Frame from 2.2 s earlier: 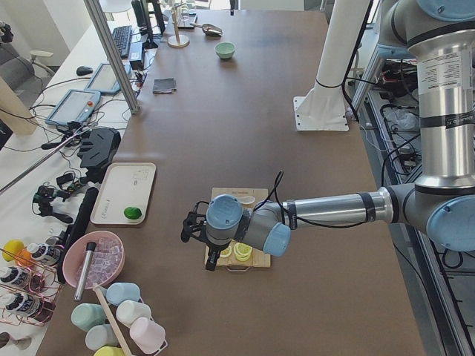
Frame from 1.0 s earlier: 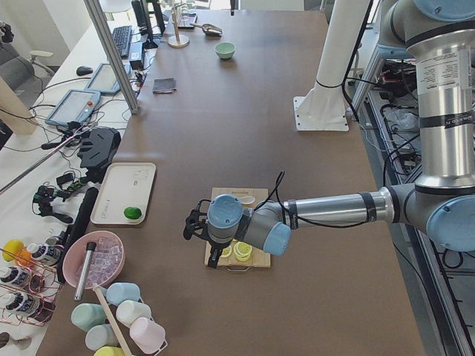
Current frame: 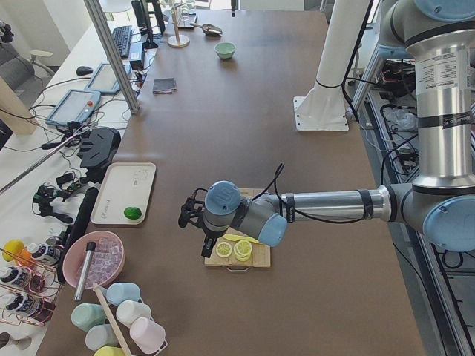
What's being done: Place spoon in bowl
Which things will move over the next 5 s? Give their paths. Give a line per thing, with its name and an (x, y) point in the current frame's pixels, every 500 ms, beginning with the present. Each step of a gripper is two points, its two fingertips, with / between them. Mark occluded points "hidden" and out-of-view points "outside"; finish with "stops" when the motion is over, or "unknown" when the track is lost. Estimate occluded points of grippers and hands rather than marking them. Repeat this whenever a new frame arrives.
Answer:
green bowl: (225, 50) (225, 50) (225, 50) (225, 50) (225, 50) (225, 50) (225, 51) (225, 51) (226, 51) (227, 58) (228, 67)
robot's left gripper: (207, 251)/(216, 227) (207, 250)/(215, 226) (205, 247)/(215, 223) (206, 236)/(213, 212) (212, 223)/(217, 201) (220, 214)/(223, 194) (225, 212)/(229, 192) (227, 211)/(230, 191) (227, 212)/(230, 193) (232, 210)/(235, 194) (235, 208)/(238, 195)
robot's right gripper: (235, 18)/(235, 14) (234, 18)/(234, 14) (234, 19)/(233, 15) (235, 24)/(233, 19) (233, 29)/(232, 25) (226, 35)/(226, 31) (226, 43)/(226, 38) (226, 46)/(226, 41) (227, 48)/(227, 46) (225, 47)/(225, 47) (227, 59)/(227, 59)

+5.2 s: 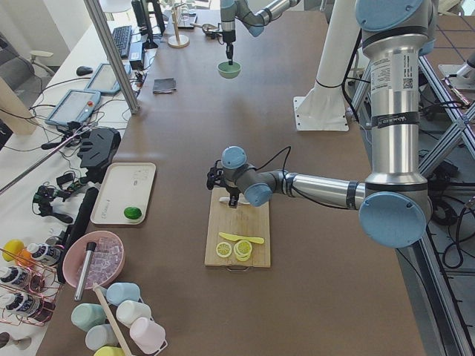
green bowl: (229, 70) (237, 80) (244, 90) (252, 100) hidden hidden (254, 108) stops
white spoon: (239, 200) (237, 194) (234, 188) (232, 181) (233, 152) (234, 120) (247, 106) (249, 106) (250, 109) stops
robot's left gripper: (234, 206)/(237, 195) (233, 205)/(235, 195) (233, 202)/(234, 198) (229, 188)/(230, 184) (226, 149)/(226, 146) (234, 122)/(234, 119) (247, 107)/(247, 104) (242, 115)/(243, 103) (220, 142)/(225, 125) (204, 190)/(215, 172) (202, 233)/(216, 212)
robot's right gripper: (232, 66)/(232, 66) (244, 81)/(244, 81) (251, 90)/(251, 90) (255, 96)/(255, 96) (255, 99)/(255, 98) (240, 83)/(243, 78) (232, 65)/(234, 60) (231, 59)/(233, 54) (229, 43)/(229, 38) (230, 24)/(229, 19) (232, 11)/(230, 6)

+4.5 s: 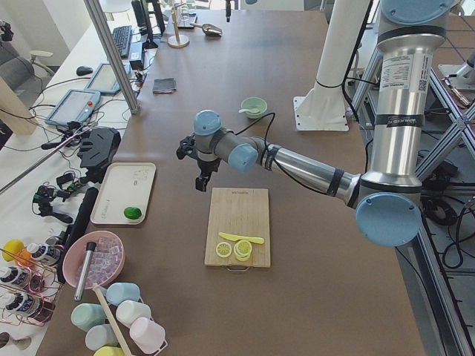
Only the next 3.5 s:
robot's left gripper: (204, 189)/(215, 171) (202, 233)/(215, 211) (216, 249)/(228, 225) (217, 250)/(229, 226) (214, 247)/(226, 224) (206, 243)/(219, 220) (204, 243)/(217, 220) (201, 242)/(215, 218)
robot's right gripper: (229, 24)/(229, 19) (232, 12)/(230, 6) (234, 10)/(233, 5) (236, 10)/(234, 5) (236, 10)/(234, 5) (239, 14)/(238, 9) (238, 14)/(236, 9) (236, 15)/(234, 10)

